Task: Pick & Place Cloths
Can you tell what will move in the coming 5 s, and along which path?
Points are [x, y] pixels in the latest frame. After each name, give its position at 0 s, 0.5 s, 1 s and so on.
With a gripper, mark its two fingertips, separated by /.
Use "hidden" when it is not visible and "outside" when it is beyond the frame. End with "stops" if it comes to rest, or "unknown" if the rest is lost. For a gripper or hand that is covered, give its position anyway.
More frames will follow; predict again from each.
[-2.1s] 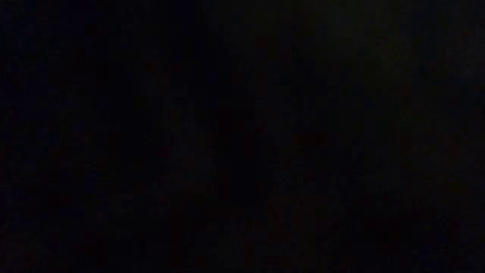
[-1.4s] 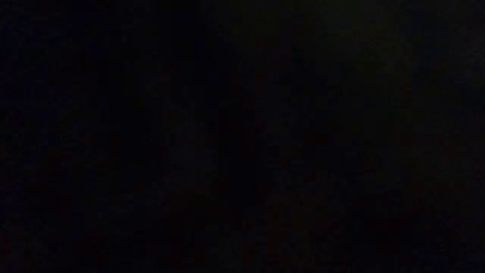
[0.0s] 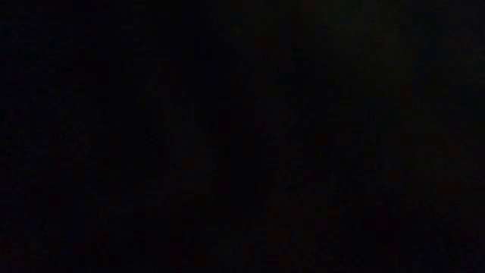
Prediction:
light gray sweatshirt: [242, 136] [239, 133] [236, 130] [226, 117] [215, 101] [195, 89] [168, 80] [179, 63] [178, 42] [200, 28] [265, 34]

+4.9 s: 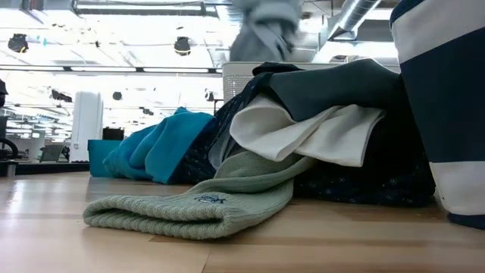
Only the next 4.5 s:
light gray sweatshirt: [265, 30] [266, 49] [266, 67] hidden hidden hidden hidden hidden hidden hidden
navy patterned garment: [303, 146] [303, 146] [303, 146] [303, 146] [303, 146] [303, 146] [303, 146] [303, 146] [297, 125] [287, 90]
white cloth: [306, 132] [306, 132] [306, 132] [306, 132] [306, 132] [306, 132] [306, 132] [306, 132] [303, 129] [299, 123]
dark gray cloth: [346, 95] [346, 95] [346, 95] [346, 95] [346, 95] [346, 95] [346, 95] [346, 95] [349, 99] [354, 106]
left gripper: outside outside [273, 56]/[276, 52] [274, 52]/[281, 40] outside [202, 15]/[199, 0] [235, 37]/[236, 22] [268, 72]/[276, 59] outside outside
right gripper: outside outside [307, 82]/[313, 83] [311, 69]/[319, 72] [318, 36]/[328, 44] [328, 12]/[338, 13] [327, 11]/[335, 10] [326, 9]/[331, 11] outside outside

